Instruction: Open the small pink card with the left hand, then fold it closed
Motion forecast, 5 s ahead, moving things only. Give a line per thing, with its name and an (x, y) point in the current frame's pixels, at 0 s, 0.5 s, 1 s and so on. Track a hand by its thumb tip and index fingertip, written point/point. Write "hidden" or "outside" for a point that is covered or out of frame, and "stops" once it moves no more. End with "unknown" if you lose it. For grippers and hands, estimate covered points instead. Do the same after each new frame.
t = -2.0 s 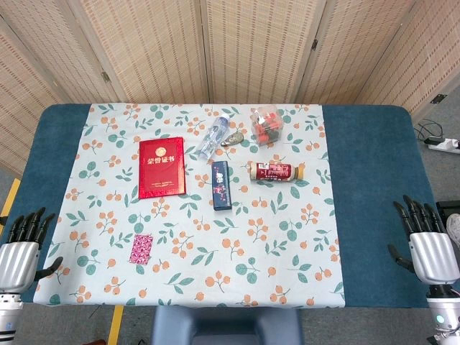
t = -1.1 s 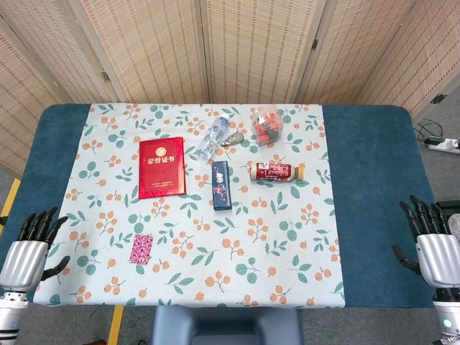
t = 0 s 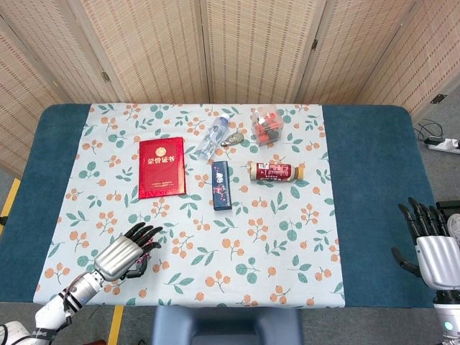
pink patterned card: (142, 249) (142, 249) (142, 249) (137, 249) (119, 247) (116, 247) (116, 247) (116, 247) (109, 247) stops
pink patterned card: hidden hidden hidden (139, 249) (129, 248) (129, 248) (129, 248) (129, 248) (120, 247) stops
left hand: (146, 257)/(160, 246) (140, 254)/(149, 244) (138, 256)/(147, 246) (132, 256)/(140, 247) (116, 253)/(123, 243) (98, 252)/(105, 243) (121, 257)/(129, 247) (125, 258)/(132, 247) (114, 257)/(120, 247) (109, 257)/(115, 246) (98, 254)/(103, 244)

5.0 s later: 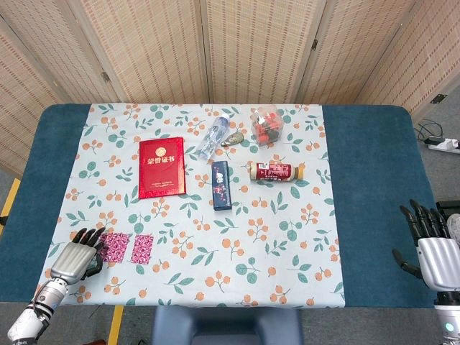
pink patterned card: (107, 247) (107, 247) (107, 247) (101, 247) (101, 247) (99, 247) (95, 247) stops
left hand: (98, 254)/(103, 244) (99, 255)/(105, 244) (100, 255)/(105, 245) (93, 254)/(99, 244) (92, 256)/(98, 245) (93, 259)/(98, 248) (87, 260)/(92, 249) (101, 256)/(106, 242) (139, 265)/(139, 235) (141, 267)/(143, 232) (138, 267)/(142, 233)

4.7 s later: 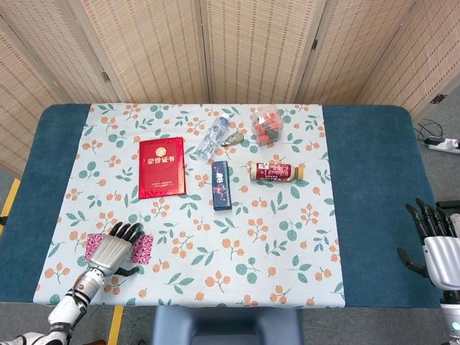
pink patterned card: (142, 249) (142, 249) (140, 249) (137, 249) (101, 246) (92, 248) stops
left hand: (138, 268)/(142, 233) (139, 267)/(141, 233) (136, 265)/(139, 233) (132, 264)/(137, 232) (96, 262)/(98, 229) (90, 265)/(92, 231) (91, 265)/(94, 231) (97, 265)/(102, 230) (106, 265)/(115, 231) (108, 264)/(119, 231) (109, 263)/(121, 231)

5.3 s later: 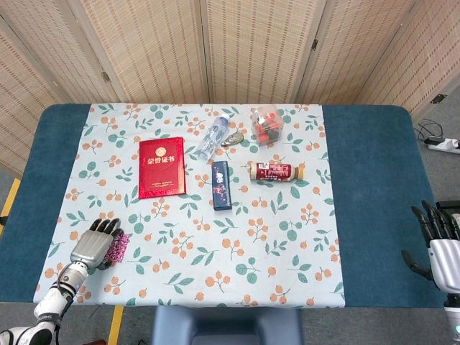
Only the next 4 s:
pink patterned card: (117, 247) (122, 249) (109, 244) (101, 247) (96, 248) stops
left hand: (111, 263)/(121, 231) (115, 262)/(125, 233) (104, 259)/(111, 228) (96, 262)/(101, 230) (93, 264)/(96, 231) (92, 264)/(95, 232) (92, 264)/(95, 232) (91, 264)/(97, 225) (75, 243)/(69, 206)

